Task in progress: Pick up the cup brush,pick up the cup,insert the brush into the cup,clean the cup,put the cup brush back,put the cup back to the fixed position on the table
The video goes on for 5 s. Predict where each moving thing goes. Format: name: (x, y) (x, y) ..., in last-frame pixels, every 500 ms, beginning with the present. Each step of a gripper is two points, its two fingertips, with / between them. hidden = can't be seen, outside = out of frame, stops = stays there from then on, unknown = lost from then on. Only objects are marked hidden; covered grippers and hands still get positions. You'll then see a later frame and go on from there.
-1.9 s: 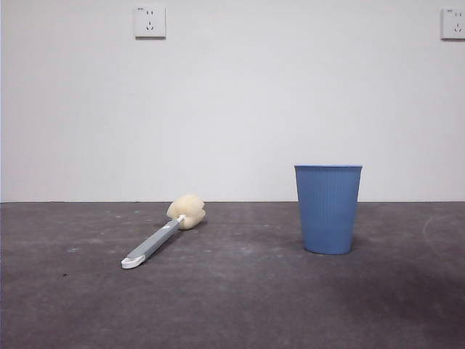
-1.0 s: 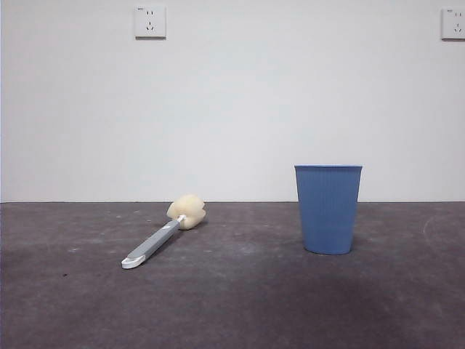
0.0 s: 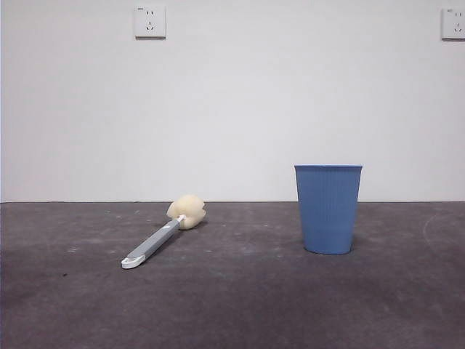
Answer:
cup brush with sponge head: (166, 230) (166, 230) (166, 230) (166, 230) (156, 179) (109, 64) (89, 35) (85, 38) (84, 39) (94, 75) (149, 113)
blue ribbed cup: (328, 208) (328, 208) (328, 208) (328, 208) (328, 208) (328, 208) (328, 208) (328, 208) (326, 205) (328, 180) (367, 158)
left gripper: outside (28, 111)/(87, 79) (107, 223)/(173, 221) (120, 255)/(150, 260) (99, 195)/(118, 203) (34, 74)/(49, 78) (4, 39)/(12, 41) (0, 41)/(5, 43) (0, 41)/(4, 43) outside (16, 108)/(26, 116)
right gripper: outside outside outside outside outside (328, 164)/(397, 181) (314, 183)/(378, 193) (299, 202)/(353, 206) (300, 203)/(342, 207) (303, 184)/(344, 181) (361, 184)/(378, 146)

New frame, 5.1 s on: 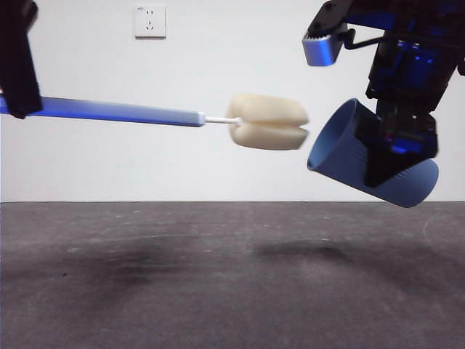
cup brush with sponge head: (156, 118) (196, 138) (202, 153) (170, 159) (174, 146) (156, 138) (124, 107) (130, 122) (161, 176) (174, 218) (174, 233)
blue ribbed cup: (372, 155) (373, 154) (322, 169) (329, 165) (327, 163) (323, 162) (348, 114) (371, 37) (382, 4) (389, 8) (387, 12)
left gripper: (16, 108)/(26, 116) (60, 136)/(72, 145) (96, 136)/(107, 147) (42, 145)/(54, 156) (48, 131)/(58, 141) (13, 110)/(17, 120) outside (94, 153)/(113, 161) (118, 191)/(137, 198) (138, 239)/(156, 246) (137, 259)/(164, 265)
right gripper: (369, 185)/(382, 141) (378, 187)/(375, 138) (338, 208)/(322, 151) (345, 203)/(327, 147) (341, 202)/(326, 145) (333, 200)/(323, 145) (339, 145)/(351, 109) outside outside outside outside

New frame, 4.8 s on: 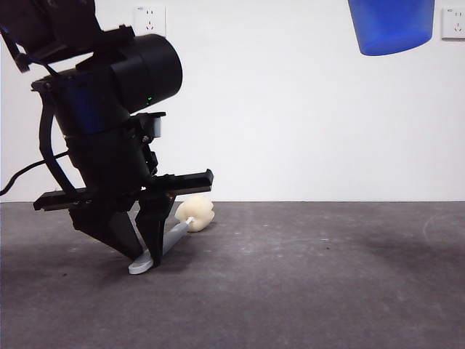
blue ribbed cup: (391, 11) (380, 15) (349, 60) (331, 137) (326, 193) (324, 206) stops
left gripper: (139, 258)/(157, 265) (135, 262)/(177, 264) (116, 226)/(171, 222) (88, 155)/(144, 143) (69, 117)/(123, 102) (64, 116)/(118, 105) (63, 116)/(117, 106) (66, 115)/(114, 107) (76, 114)/(105, 110) (85, 105)/(92, 104) outside
right gripper: outside outside (302, 89)/(356, 95) (303, 138)/(350, 143) (300, 193)/(342, 196) (296, 213)/(347, 215) (304, 210)/(366, 212) (331, 132)/(398, 153) (371, 81)/(411, 103) (408, 82)/(413, 87) (408, 82)/(413, 87)

